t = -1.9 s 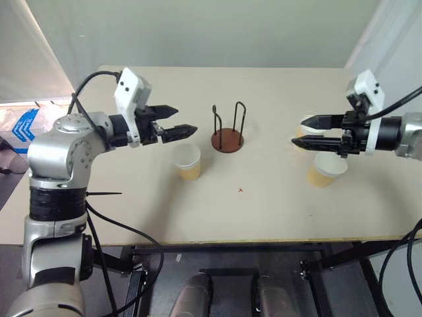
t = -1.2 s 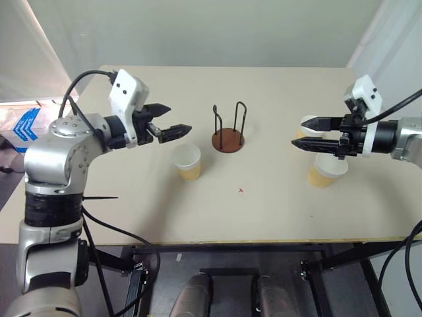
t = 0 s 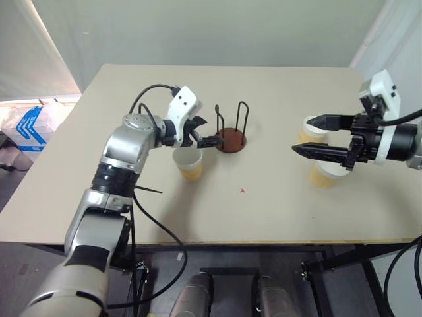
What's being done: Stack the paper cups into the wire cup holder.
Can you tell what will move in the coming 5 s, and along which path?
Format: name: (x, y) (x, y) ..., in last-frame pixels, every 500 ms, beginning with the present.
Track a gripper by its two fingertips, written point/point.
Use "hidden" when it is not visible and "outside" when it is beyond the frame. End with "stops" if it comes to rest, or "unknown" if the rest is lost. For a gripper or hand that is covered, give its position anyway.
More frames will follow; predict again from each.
wire cup holder with wooden base: (229, 132) (233, 132) (234, 132) (244, 130) (256, 159) (266, 182) (265, 182) (264, 182) (261, 181) stops
yellow and white paper cup: (312, 132) (316, 133) (317, 133) (320, 134) (320, 135) (320, 135) (320, 135) (319, 135) (314, 134) (313, 133) (311, 133)
left gripper: (208, 122)/(224, 140) (218, 124)/(233, 141) (225, 126)/(234, 136) (236, 124)/(241, 129) (248, 150)/(252, 155) (256, 173)/(260, 179) (249, 173)/(253, 185) (238, 157)/(244, 179) (219, 130)/(226, 155) (202, 133)/(209, 158) (201, 136)/(208, 162)
right gripper: (306, 122)/(291, 147) (309, 126)/(293, 152) (313, 130)/(296, 155) (318, 135)/(300, 160) (336, 139)/(323, 173) (339, 139)/(330, 176) (333, 143)/(327, 179) (329, 135)/(323, 171) (313, 116)/(307, 146) (312, 120)/(309, 145) (308, 131)/(308, 145)

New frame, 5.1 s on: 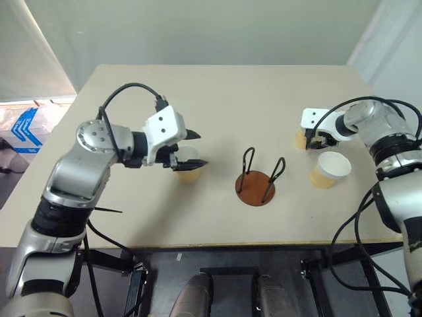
yellow and white paper cup: (310, 133) (297, 135) (281, 137) (272, 152) (261, 173) (262, 174) (262, 174) (262, 174) (262, 174) (265, 174) (268, 175)
yellow and white paper cup: (187, 163) (187, 163) (187, 163) (187, 163) (187, 163) (187, 163) (187, 163) (187, 162) (192, 165) (213, 141) (247, 137)
left gripper: (201, 137)/(208, 162) (208, 136)/(214, 163) (217, 135)/(221, 163) (222, 136)/(226, 165) (205, 139)/(210, 167) (171, 146)/(173, 171) (180, 151)/(179, 175) (192, 160)/(192, 182) (195, 170)/(197, 179) (213, 144)/(219, 155) (243, 138)/(250, 152)
right gripper: (307, 133)/(307, 145) (298, 138)/(297, 147) (287, 142)/(284, 152) (278, 152)/(277, 164) (268, 142)/(272, 166) (285, 126)/(278, 150) (286, 149)/(281, 175) (286, 152)/(281, 178) (294, 152)/(288, 180) (321, 157)/(316, 186) (337, 145)/(329, 175)

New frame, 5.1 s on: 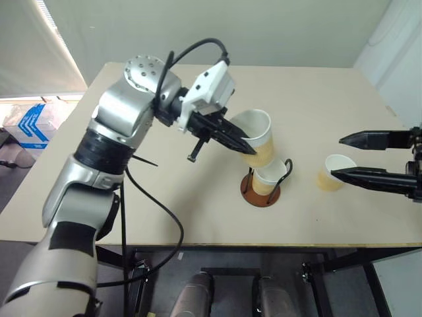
wire cup holder with wooden base: (264, 182) (265, 183) (268, 184) (271, 182) (273, 182) (273, 182) (271, 181) (268, 179) stops
yellow and white paper cup: (269, 176) (270, 177) (272, 177) (276, 175) (278, 174) (278, 174) (275, 173) (272, 172) stops
yellow and white paper cup: (255, 138) (269, 145) (278, 155) (279, 164) (280, 169) (280, 169) (278, 168) (274, 167) stops
yellow and white paper cup: (337, 172) (339, 174) (341, 175) (344, 176) (344, 176) (344, 176) (339, 174) (336, 173) (333, 159) (314, 135) (286, 134)
left gripper: (250, 138)/(256, 153) (266, 148)/(270, 161) (277, 160)/(277, 170) (285, 159)/(276, 177) (275, 137)/(263, 168) (222, 114)/(229, 142) (211, 119)/(220, 147) (204, 124)/(214, 152) (201, 131)/(208, 160) (204, 135)/(207, 164) (205, 134)/(208, 163)
right gripper: (339, 141)/(330, 172) (340, 151)/(329, 180) (341, 156)/(328, 185) (340, 154)/(327, 182) (341, 156)/(328, 182) (345, 163)/(334, 187) (342, 163)/(331, 190) (331, 169)/(323, 192) (330, 162)/(322, 174) (319, 137)/(307, 150) (291, 137)/(283, 152)

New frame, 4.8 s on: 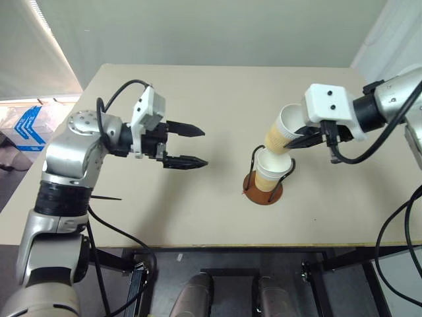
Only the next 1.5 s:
yellow and white paper cup: (288, 129) (283, 142) (278, 157) (277, 160)
left gripper: (206, 134)/(208, 163) (203, 134)/(207, 163) (201, 135)/(205, 164) (192, 134)/(201, 160)
right gripper: (294, 133)/(284, 147) (287, 142)/(281, 159) (272, 151)/(276, 170) (302, 113)/(292, 133)

